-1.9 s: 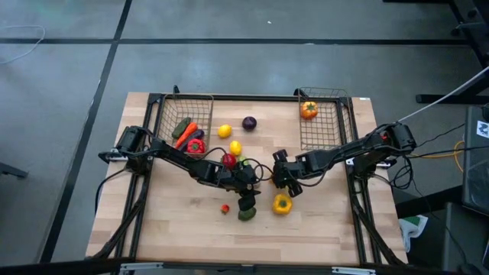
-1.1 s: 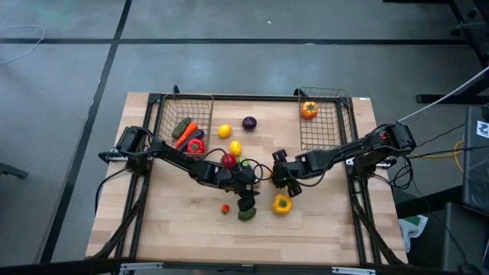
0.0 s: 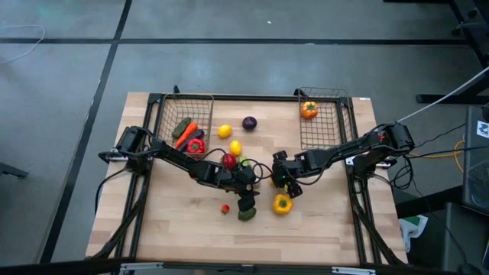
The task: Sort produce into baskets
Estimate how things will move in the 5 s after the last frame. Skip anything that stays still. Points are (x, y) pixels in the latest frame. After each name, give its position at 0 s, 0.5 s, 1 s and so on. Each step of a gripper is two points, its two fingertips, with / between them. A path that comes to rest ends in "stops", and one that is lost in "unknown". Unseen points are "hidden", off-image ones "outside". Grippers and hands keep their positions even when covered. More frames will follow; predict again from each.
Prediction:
robot's right gripper: (280, 186)/(274, 170) (280, 189)/(274, 172) (279, 190)/(273, 173) (278, 189)/(273, 172) (277, 186)/(274, 175) (277, 175)/(274, 163) (289, 157)/(285, 145) (308, 126)/(310, 113) (316, 115)/(320, 104) (321, 109)/(328, 100) (321, 110)/(328, 102)

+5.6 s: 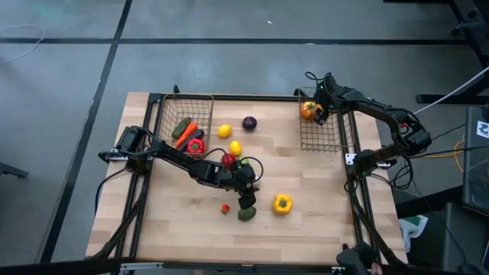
robot's left gripper: (256, 180)/(259, 189) (256, 180)/(259, 189) (256, 180)/(259, 189) (256, 180)/(259, 189) (257, 178)/(259, 188) (265, 168)/(267, 178) (261, 169)/(263, 179) (260, 174)/(260, 185) (256, 176)/(257, 187) stops
robot's right gripper: (321, 112)/(328, 104) (321, 110)/(328, 102) (318, 109)/(328, 99) (317, 110)/(328, 100) (319, 103)/(330, 93) (304, 110)/(312, 100) (301, 112)/(307, 103) stops

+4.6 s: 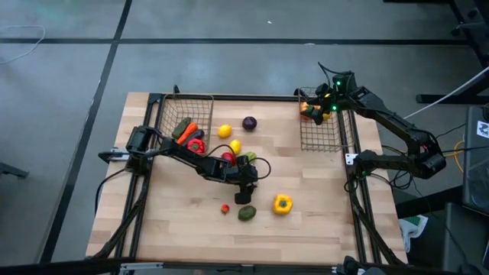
robot's left gripper: (256, 176)/(256, 187) (256, 178)/(256, 186) (261, 177)/(262, 186) (259, 157)/(260, 167) (221, 119)/(225, 128) (187, 115)/(192, 123) (172, 136)/(178, 143) (170, 139)/(175, 146) (180, 135)/(185, 142) (178, 136)/(183, 143) (172, 138)/(179, 148)

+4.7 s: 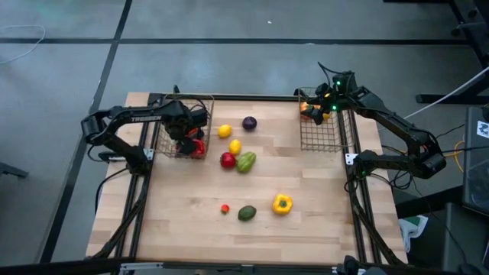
robot's left gripper: (175, 138)/(181, 145) (172, 138)/(179, 148) (173, 138)/(180, 148) (187, 126)/(194, 136) (196, 125)/(203, 135) (221, 134)/(227, 145) (239, 152)/(241, 166) (237, 171)/(238, 185) (236, 188)/(234, 203) (237, 191)/(235, 206) (232, 186)/(231, 200)
robot's right gripper: (301, 112)/(307, 103) (301, 112)/(307, 103) (301, 112)/(307, 102) (302, 113)/(308, 103) (302, 113)/(308, 104) (300, 116)/(304, 106) (292, 135)/(292, 123) (291, 166)/(285, 153) (296, 191)/(286, 178) (277, 200)/(270, 181) (261, 215)/(254, 196)

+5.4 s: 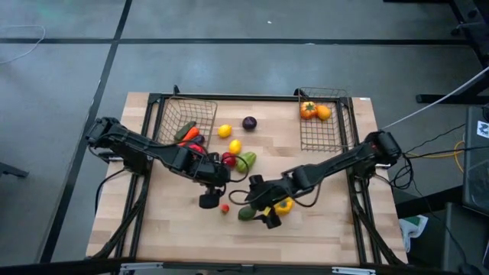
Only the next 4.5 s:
robot's left gripper: (223, 179)/(223, 193) (205, 174)/(205, 188) (206, 174)/(206, 188) (208, 175)/(208, 189) (209, 175)/(209, 189) (210, 175)/(210, 189) (211, 173)/(211, 187) (223, 175)/(223, 189) (231, 175)/(230, 190) (232, 174)/(231, 189)
robot's right gripper: (252, 219)/(246, 201) (250, 220)/(244, 203) (250, 219)/(245, 202) (250, 221)/(245, 205) (250, 221)/(245, 206) (253, 218)/(249, 207) (270, 182)/(268, 169) (293, 130)/(296, 119) (312, 118)/(317, 109) (311, 125)/(317, 117)

